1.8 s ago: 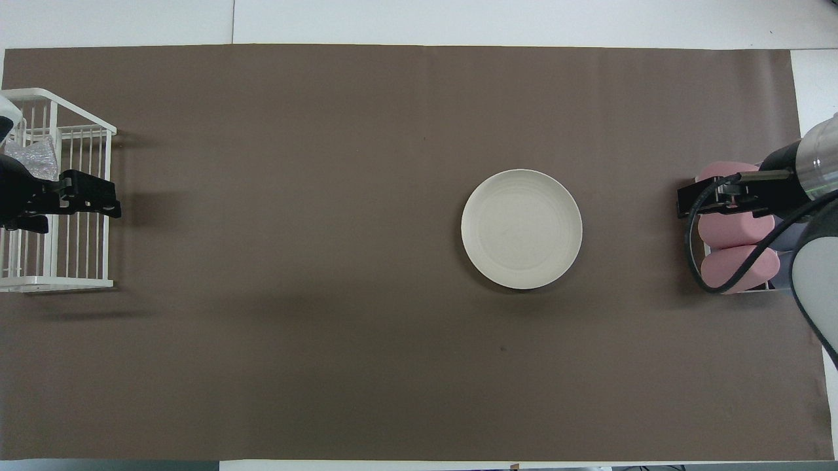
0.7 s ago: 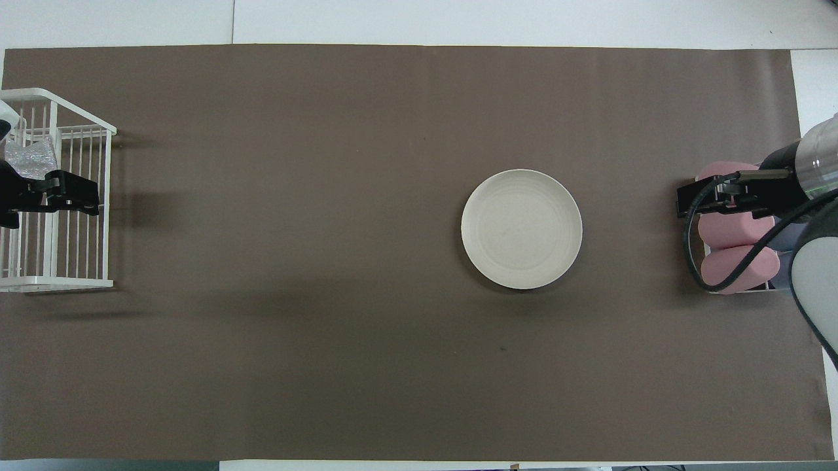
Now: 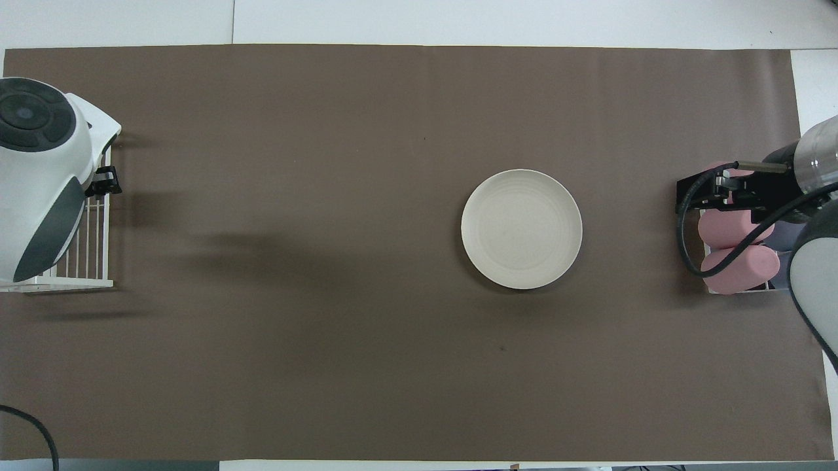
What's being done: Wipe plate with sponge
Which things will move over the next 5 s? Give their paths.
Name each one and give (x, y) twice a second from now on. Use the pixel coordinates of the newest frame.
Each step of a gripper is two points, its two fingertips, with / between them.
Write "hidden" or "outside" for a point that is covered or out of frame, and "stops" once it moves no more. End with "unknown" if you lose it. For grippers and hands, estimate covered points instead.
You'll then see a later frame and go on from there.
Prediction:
silver mesh sponge: hidden hidden hidden hidden hidden (62, 179) (134, 196) (212, 241) (296, 277) (367, 308) (375, 317)
robot's left gripper: (92, 193)/(18, 202) (82, 181)/(13, 181) (76, 175)/(14, 174) (50, 172)/(32, 171) (37, 160)/(33, 160) (65, 176)/(61, 177) (120, 183)/(118, 186) (201, 243)/(200, 245) (276, 280)/(276, 281) (359, 314)/(359, 314) (359, 324)/(359, 323)
robot's right gripper: (752, 213)/(681, 204) (737, 222)/(667, 201) (714, 232)/(649, 198) (704, 235)/(640, 199) (685, 242)/(626, 199) (661, 248)/(608, 200) (619, 254)/(587, 192) (563, 256)/(537, 190) (494, 287)/(459, 225) (445, 315)/(412, 252) (437, 321)/(420, 252)

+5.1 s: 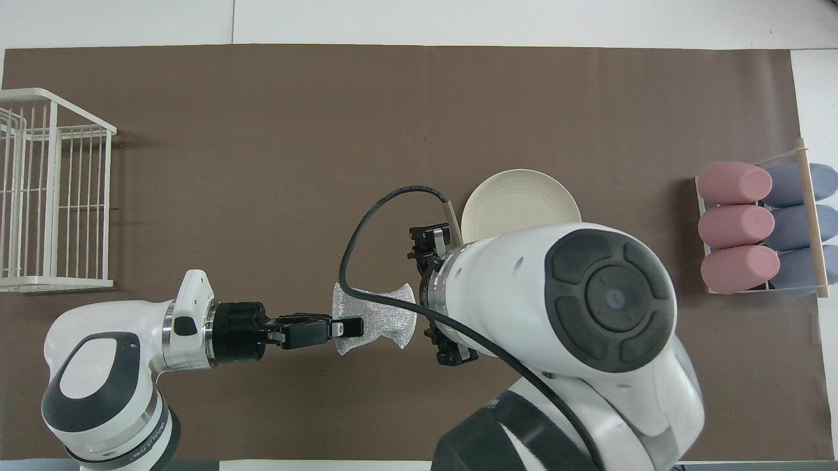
silver mesh sponge: (375, 318) (373, 318) (372, 319) (371, 322) (421, 311) (485, 294) (543, 278) (526, 250) (513, 241) (512, 239) (530, 234)
robot's left gripper: (360, 324)/(360, 324) (360, 325)/(360, 324) (361, 327)/(361, 326) (361, 328)/(361, 327) (356, 332)/(358, 324) (347, 327)/(349, 318) (345, 321)/(339, 317) (329, 331)/(309, 326) (298, 330)/(271, 324) (273, 319)/(240, 313) (265, 308)/(229, 305)
robot's right gripper: (432, 327)/(417, 259) (412, 345)/(399, 281) (394, 351)/(383, 294) (386, 324)/(384, 314) (387, 324)/(385, 317) (461, 308)/(457, 302) (548, 264)/(542, 261) (532, 232)/(528, 229) (521, 229)/(518, 225) (522, 229)/(519, 225) (540, 222)/(537, 218)

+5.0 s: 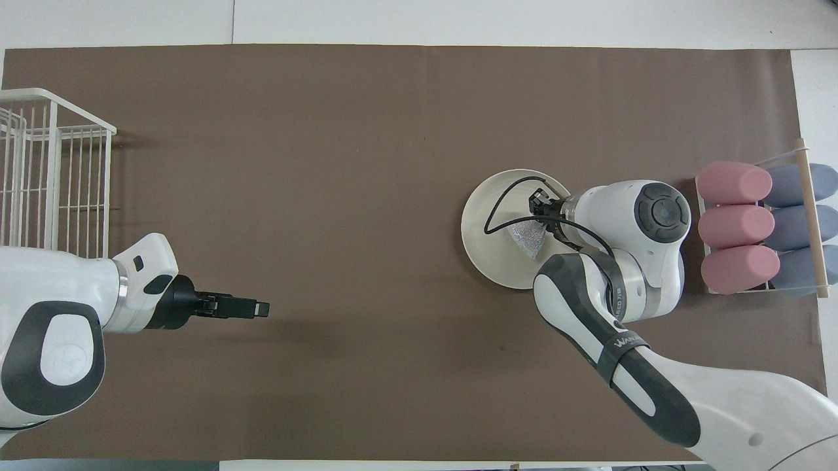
silver mesh sponge: (532, 234) (502, 244) (512, 239) (531, 235) (501, 244) (487, 241) (445, 246) (405, 275) (387, 268) (380, 265) (376, 260)
robot's left gripper: (265, 308)/(229, 304) (258, 302)/(222, 302) (253, 297)/(217, 299) (251, 292)/(215, 294) (251, 292)/(215, 294) (251, 291)/(214, 294) (272, 274)/(243, 286) (301, 267)/(293, 284) (375, 267)/(368, 282) (386, 268)/(378, 279) (379, 266)/(378, 267)
robot's right gripper: (540, 222)/(537, 218) (497, 238)/(494, 234) (527, 226)/(524, 222) (541, 221)/(538, 217) (498, 238)/(495, 235) (498, 230)/(495, 226) (458, 239)/(456, 233) (421, 269)/(419, 262) (403, 268)/(401, 261) (399, 262)/(397, 255) (396, 259)/(394, 253)

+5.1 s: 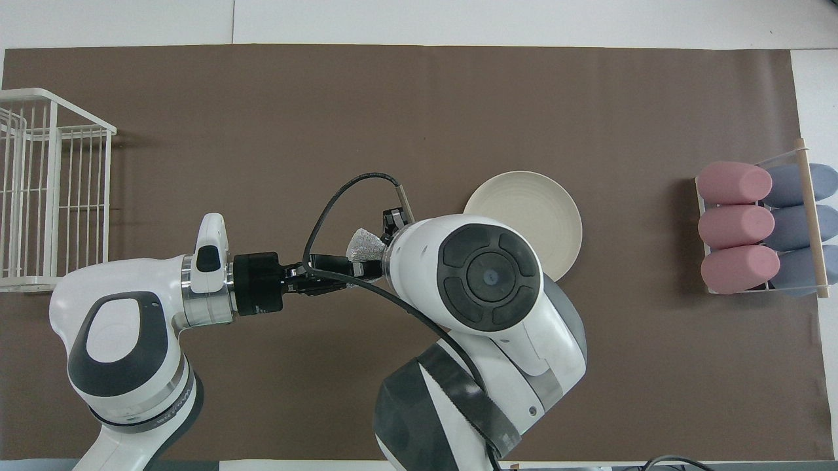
silver mesh sponge: (376, 259) (373, 254) (348, 256) (308, 261) hidden hidden hidden hidden hidden hidden (31, 167)
robot's left gripper: (379, 266)/(378, 267) (375, 263)/(375, 264) (354, 267)/(353, 268) (309, 267)/(306, 269) (236, 275)/(232, 276) (132, 263)/(127, 263) (44, 207)/(38, 207) (16, 181)/(11, 180) (28, 182)/(24, 182) (34, 180)/(30, 180) (55, 180)/(13, 175)
robot's right gripper: (396, 259)/(394, 253) (404, 276)/(392, 240) (562, 232)/(510, 201) (697, 220)/(634, 214) (760, 231)/(693, 234) (788, 210)/(714, 217) (803, 217)/(728, 222) (808, 217)/(734, 221) (819, 217)/(745, 221) stops

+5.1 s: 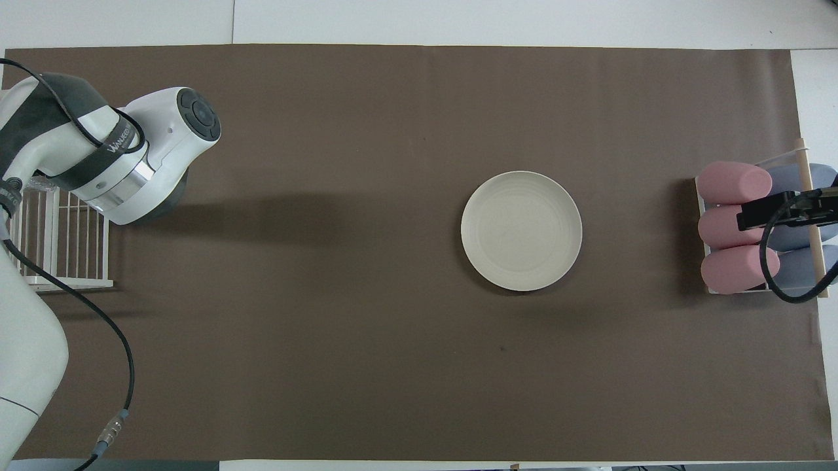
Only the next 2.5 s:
robot's left gripper: (56, 180)/(12, 175) (69, 180)/(3, 171) (52, 173)/outside (34, 182)/outside (69, 228)/outside (83, 219)/(15, 235)

